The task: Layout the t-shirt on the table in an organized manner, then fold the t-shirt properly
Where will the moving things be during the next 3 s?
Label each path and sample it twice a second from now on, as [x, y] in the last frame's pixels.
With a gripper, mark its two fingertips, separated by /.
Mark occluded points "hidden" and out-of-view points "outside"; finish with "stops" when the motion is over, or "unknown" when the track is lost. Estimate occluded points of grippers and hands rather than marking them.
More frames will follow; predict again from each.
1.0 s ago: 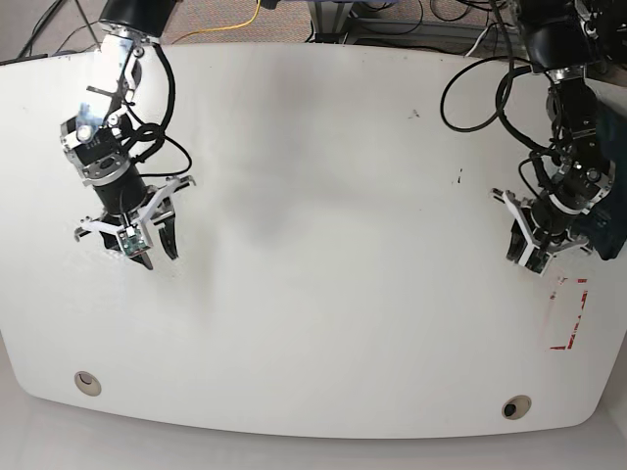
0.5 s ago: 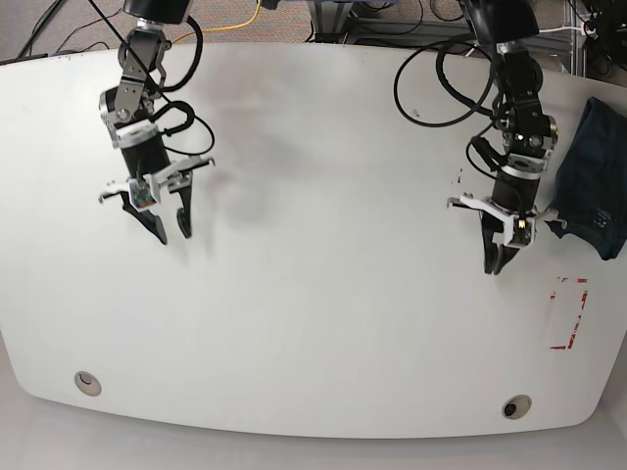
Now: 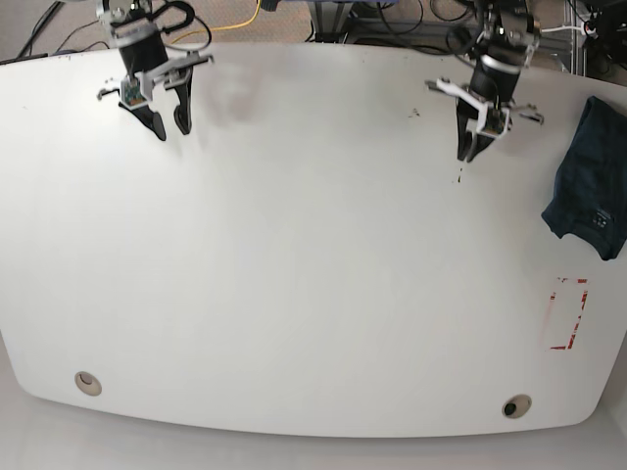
robot's left gripper: [466, 151]/[462, 150] [457, 19]/[453, 18] outside outside outside [436, 14]/[433, 13] [431, 28]/[428, 28]
robot's right gripper: [184, 129]/[164, 135] [186, 29]/[166, 33] outside outside outside outside [239, 4]/[225, 3]

